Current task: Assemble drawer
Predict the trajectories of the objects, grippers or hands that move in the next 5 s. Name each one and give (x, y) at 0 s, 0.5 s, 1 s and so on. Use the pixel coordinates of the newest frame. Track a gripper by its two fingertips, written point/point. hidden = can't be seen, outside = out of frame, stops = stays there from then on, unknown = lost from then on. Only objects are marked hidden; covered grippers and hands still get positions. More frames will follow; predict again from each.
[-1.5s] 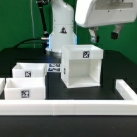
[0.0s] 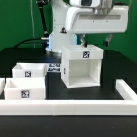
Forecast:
white drawer housing: (82, 66) (81, 66) (81, 66) (81, 67) (84, 73) (87, 77) (88, 78) (88, 75) (92, 74) (98, 73) (104, 76)
gripper: (86, 47)/(104, 46) (87, 53)/(104, 52) (92, 53)/(98, 52) (95, 52)/(96, 52) (96, 54)/(97, 54) (105, 62)/(106, 62) (108, 63)/(109, 63) (107, 63)/(108, 63) (109, 63)/(111, 63) (107, 63)/(108, 63) (112, 65)/(112, 66)

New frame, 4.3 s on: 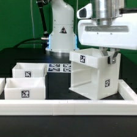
white drawer housing: (95, 73) (103, 74) (107, 79) (110, 82) stops
gripper: (109, 63)/(110, 63) (109, 64)/(110, 64) (114, 68)/(115, 68) (118, 72)/(119, 72) (116, 71)/(121, 73) (108, 60)/(124, 64) (93, 41)/(114, 39) (80, 52)/(101, 51) (73, 52)/(96, 51) (42, 59)/(66, 57) (41, 64)/(65, 62)

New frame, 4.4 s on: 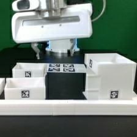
white drawer with knob: (25, 91) (25, 91) (25, 91) (25, 91) (24, 90) (23, 90) (22, 88) (26, 85) (31, 85) (38, 85) (48, 87)
gripper: (46, 56)/(70, 54) (41, 63)/(65, 61) (28, 76)/(51, 74) (26, 86)/(49, 84) (28, 90)/(50, 88) (36, 90)/(44, 89) (39, 88)/(41, 88) (40, 87)/(42, 87) (41, 83)/(42, 83) (42, 81)/(43, 81) (41, 81)/(41, 81)

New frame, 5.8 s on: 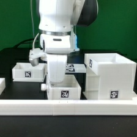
white drawer with knob: (63, 89) (68, 89) (72, 89) (75, 90) (78, 92) (78, 92) stops
gripper: (52, 85)/(52, 85) (58, 86)/(58, 86) (60, 87)/(60, 86) (62, 88)/(62, 87) (67, 89)/(67, 88) (67, 89)/(67, 89) (68, 89)/(68, 89) (69, 89)/(69, 89) (69, 89)/(69, 89) (68, 90)/(68, 89) (67, 89)/(67, 89)

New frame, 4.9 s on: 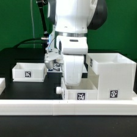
white drawer with knob: (79, 92) (82, 91) (82, 92) (87, 92) (86, 93) (86, 93) (86, 93) (86, 93) (87, 93) (93, 93) (99, 93)
gripper: (67, 89)/(67, 89) (68, 90)/(68, 89) (69, 90)/(69, 89) (75, 90)/(75, 90) (75, 91)/(75, 89) (75, 83)/(73, 76) (49, 78)/(45, 71) (39, 92)/(34, 82) (56, 99)/(50, 88) (76, 97)/(68, 86) (77, 97)/(69, 85)

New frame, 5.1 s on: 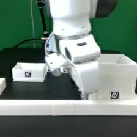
white drawer with knob: (100, 93) (106, 93) stops
gripper: (80, 97)/(72, 85) (88, 95)/(78, 83) (89, 96)/(79, 83) (57, 90)/(51, 79) (33, 67)/(31, 61) (30, 65)/(30, 59) (23, 65)/(34, 60) (21, 62)/(38, 58) (23, 62)/(43, 59) (32, 65)/(51, 64) (34, 68)/(53, 67)

